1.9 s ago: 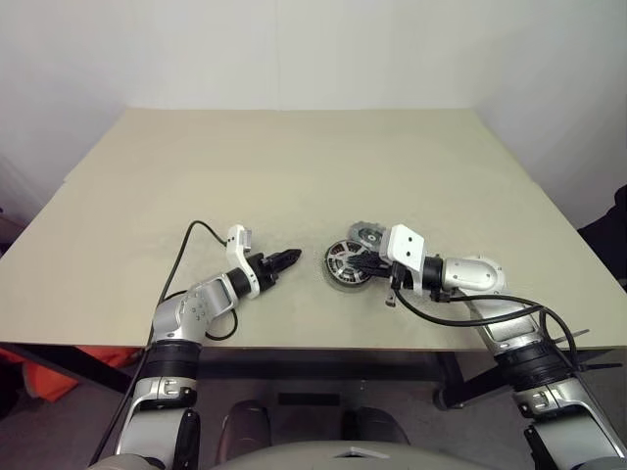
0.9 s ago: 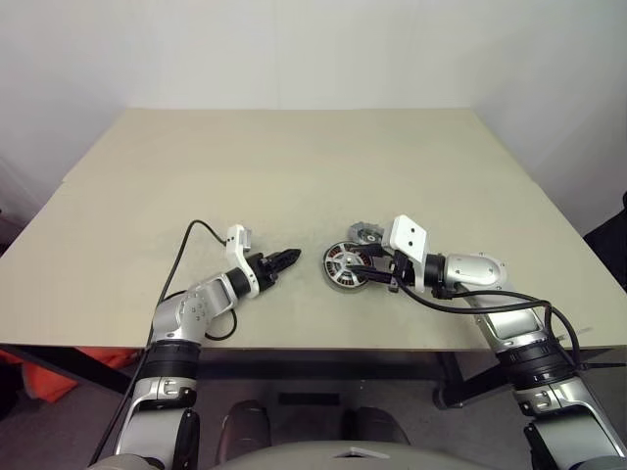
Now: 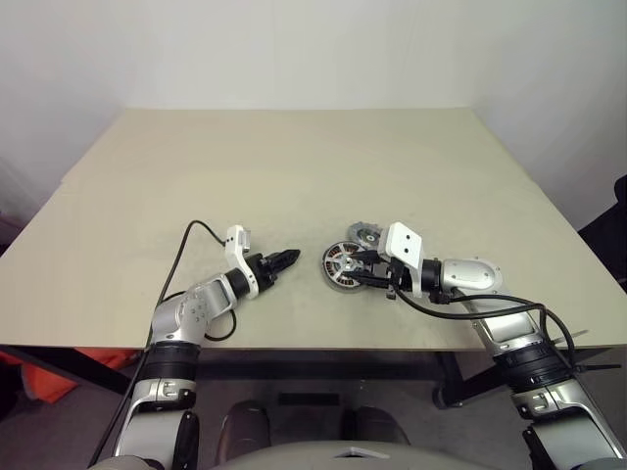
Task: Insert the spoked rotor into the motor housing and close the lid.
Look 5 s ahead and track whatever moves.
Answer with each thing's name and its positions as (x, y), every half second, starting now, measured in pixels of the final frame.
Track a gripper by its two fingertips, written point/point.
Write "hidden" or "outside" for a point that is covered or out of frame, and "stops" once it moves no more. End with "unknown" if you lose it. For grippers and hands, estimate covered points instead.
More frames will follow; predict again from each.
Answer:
left gripper: (301, 252)/(296, 251) (301, 252)/(296, 251) (300, 252)/(295, 251) (300, 252)/(295, 251) (300, 252)/(295, 251) (300, 252)/(295, 251) (302, 253)/(295, 251) (306, 256)/(296, 249) (310, 258)/(297, 247) stops
right gripper: (342, 274)/(349, 256) (345, 269)/(349, 256) (347, 264)/(349, 253) (348, 259)/(350, 248) (345, 262)/(349, 248) (348, 260)/(356, 243) (363, 252)/(370, 248) (358, 258)/(364, 254) (354, 264)/(358, 260) stops

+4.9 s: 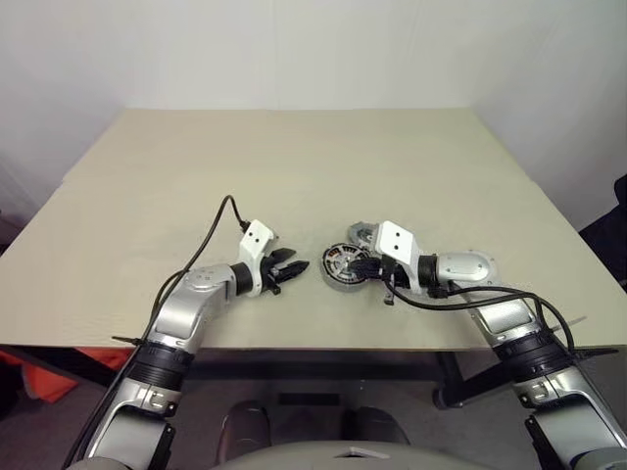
spoked rotor: (347, 264) (347, 264) (347, 264) (347, 264) (347, 264) (346, 266) (350, 251) (336, 236) (325, 243) (316, 250) (315, 248)
round motor housing: (347, 267) (347, 267) (347, 267) (347, 267) (347, 267) (344, 268) (348, 254) (333, 241) (324, 249) (316, 254) (315, 252)
grey round lid: (369, 239) (369, 239) (370, 239) (371, 240) (370, 240) (365, 238) (372, 232) (368, 233) (369, 249) (367, 260) (362, 264)
left gripper: (310, 262)/(296, 252) (311, 259)/(297, 249) (309, 257)/(296, 247) (303, 258)/(289, 248) (304, 258)/(290, 249) (303, 258)/(288, 249) (302, 260)/(288, 251) (301, 261)/(286, 253) (290, 261)/(275, 254) (287, 258)/(272, 252) (289, 255)/(273, 247)
right gripper: (347, 267)/(351, 263) (358, 259)/(362, 254) (363, 255)/(366, 250) (354, 273)/(357, 267) (359, 269)/(362, 262) (363, 275)/(371, 251) (357, 270)/(367, 242) (340, 258)/(353, 230) (323, 263)/(334, 236) (311, 267)/(322, 241) (301, 253)/(315, 222)

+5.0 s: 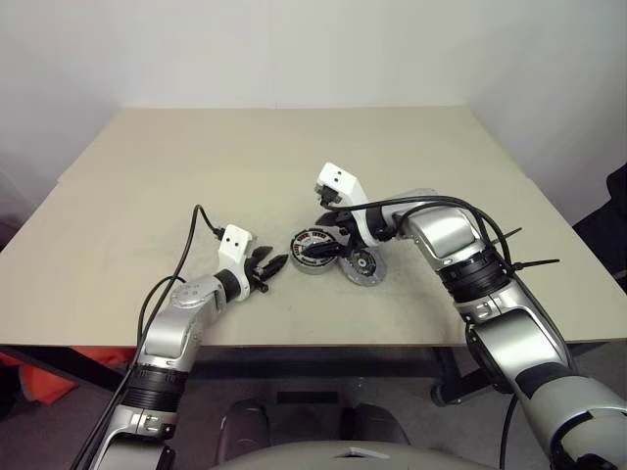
grey round lid: (362, 264) (366, 265) (365, 258) (363, 252) (361, 244) (361, 237) (362, 229) (361, 222) (338, 226) (321, 231) (318, 232)
right gripper: (301, 253)/(315, 222) (316, 225)/(321, 232) (327, 250)/(333, 253) (337, 274)/(345, 273) (339, 257)/(354, 267) (343, 240)/(359, 256) (350, 225)/(362, 241) (345, 207)/(357, 227) (330, 193)/(341, 212) (316, 202)/(337, 204) (301, 224)/(327, 206)

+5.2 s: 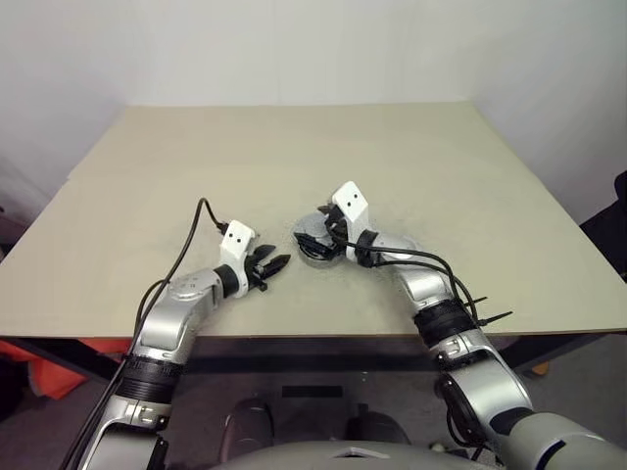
grey round lid: (316, 232) (313, 232) (313, 232) (315, 234) (320, 239) (321, 244) stops
left gripper: (291, 256)/(276, 247) (288, 255)/(273, 245) (288, 256)/(272, 246) (287, 255)/(271, 246) (286, 255)/(270, 246) (285, 255)/(270, 245) (288, 246)/(273, 238) (295, 235)/(282, 230) (301, 239)/(291, 236) (307, 243)/(299, 241) (308, 243)/(300, 241)
right gripper: (293, 233)/(317, 209) (296, 236)/(320, 212) (296, 235)/(319, 214) (302, 234)/(320, 216) (306, 240)/(324, 220) (308, 247)/(324, 224) (309, 249)/(324, 225) (310, 250)/(326, 226) (309, 251)/(327, 226) (309, 253)/(328, 225) (320, 246)/(338, 236)

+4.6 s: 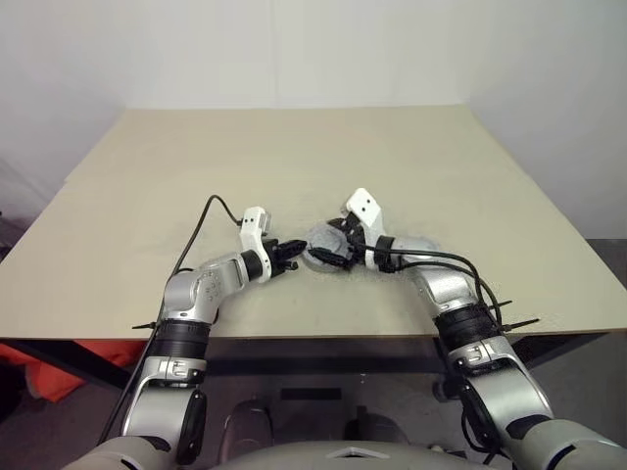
round motor housing: (325, 251) (325, 251) (325, 251) (319, 250) (320, 244) (321, 239) (308, 232) (295, 225) (289, 228) stops
grey round lid: (325, 245) (325, 245) (325, 245) (319, 245) (320, 240) (321, 235) (308, 228) (295, 222) (289, 225) stops
left gripper: (308, 243)/(300, 241) (308, 243)/(300, 241) (309, 243)/(301, 242) (301, 244)/(294, 243) (300, 245)/(293, 244) (292, 243)/(286, 242) (277, 226)/(270, 214) (263, 210)/(254, 186) (274, 229)/(276, 198) (285, 231)/(293, 204) (288, 229)/(294, 209)
right gripper: (308, 251)/(327, 222) (323, 245)/(340, 239) (338, 239)/(354, 256) (307, 236)/(326, 257) (305, 234)/(322, 254) (311, 230)/(325, 249) (298, 224)/(313, 244) (285, 219)/(300, 239) (279, 223)/(296, 242) stops

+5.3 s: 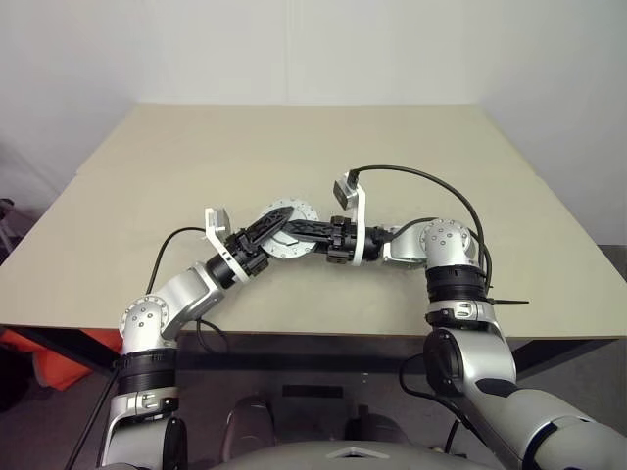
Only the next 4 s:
round motor housing: (289, 231) (289, 232) (291, 234) (292, 232) (278, 238) (208, 233) (175, 238) (178, 237) (187, 233)
grey round lid: (289, 229) (289, 230) (291, 232) (292, 231) (278, 235) (208, 228) (174, 233) (177, 232) (186, 229)
left gripper: (288, 228)/(294, 208) (288, 228)/(294, 207) (285, 230)/(290, 209) (283, 229)/(288, 209) (267, 238)/(271, 216) (200, 234)/(198, 214) (152, 233)/(148, 215) (131, 210)/(141, 194) (176, 183)/(208, 179)
right gripper: (278, 226)/(295, 245) (278, 228)/(295, 246) (279, 230)/(296, 247) (279, 227)/(296, 245) (282, 221)/(296, 236) (288, 214)/(298, 223) (286, 211)/(296, 218) (290, 211)/(307, 212) (306, 221)/(328, 213)

